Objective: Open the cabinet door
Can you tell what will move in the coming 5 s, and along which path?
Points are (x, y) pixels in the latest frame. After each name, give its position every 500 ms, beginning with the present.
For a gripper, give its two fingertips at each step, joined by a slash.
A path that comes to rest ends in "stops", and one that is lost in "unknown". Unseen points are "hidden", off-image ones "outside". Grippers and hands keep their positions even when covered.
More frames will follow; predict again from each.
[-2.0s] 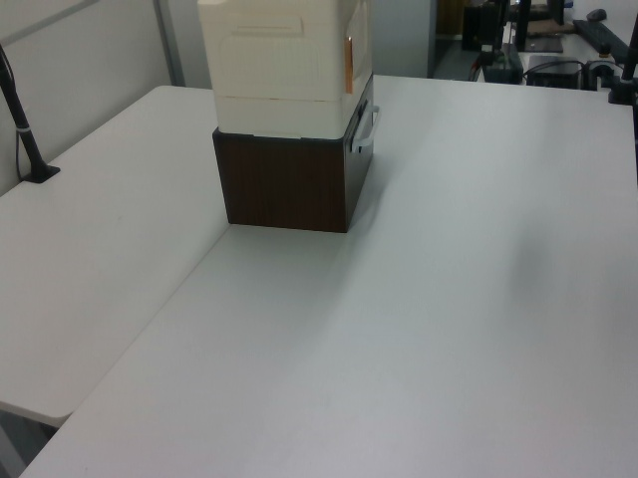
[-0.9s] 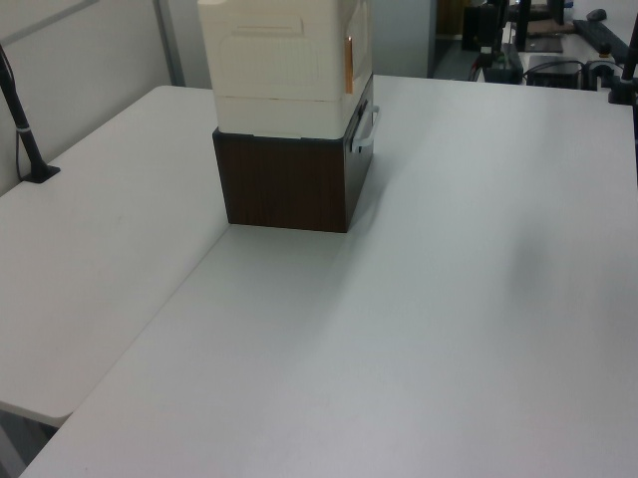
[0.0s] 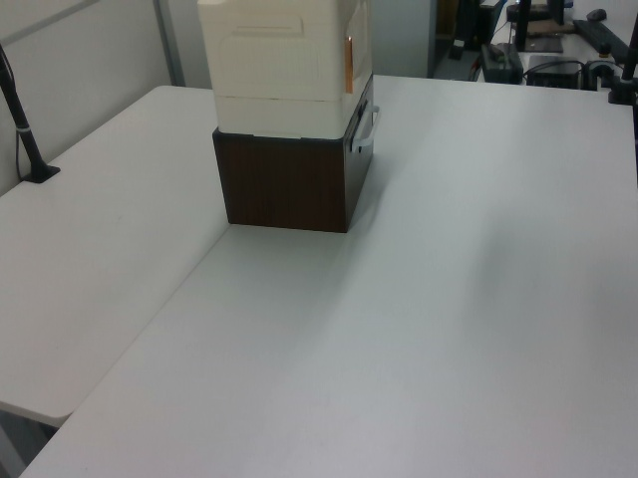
cream cabinet door with copper handle: (357, 42) (357, 42) (357, 42) (357, 42) (357, 42) (356, 42) (356, 42) (356, 42) (356, 42) (358, 42) (376, 43)
gripper: (458, 40)/(455, 58) (421, 33)/(417, 45) (396, 30)/(392, 36) (374, 37)/(369, 42) (366, 34)/(361, 39) (353, 37)/(348, 42) (351, 37)/(346, 42) (351, 41)/(346, 46) (349, 48)/(347, 50) (354, 48)/(352, 51) (388, 45)/(387, 47)

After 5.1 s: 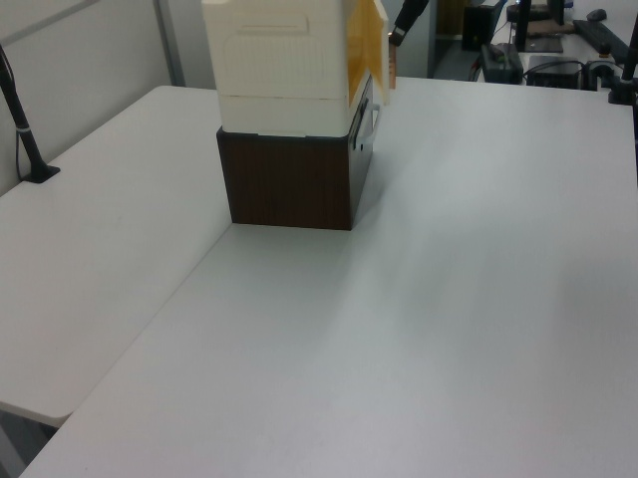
cream cabinet door with copper handle: (379, 43) (408, 30) (418, 28) (421, 27) (422, 27) (423, 27) (427, 24) (427, 21) (424, 18) stops
gripper: (394, 44)/(392, 46) (464, 15)/(460, 19) outside outside outside outside outside outside outside (504, 5)/(492, 15) (490, 31)/(478, 43)

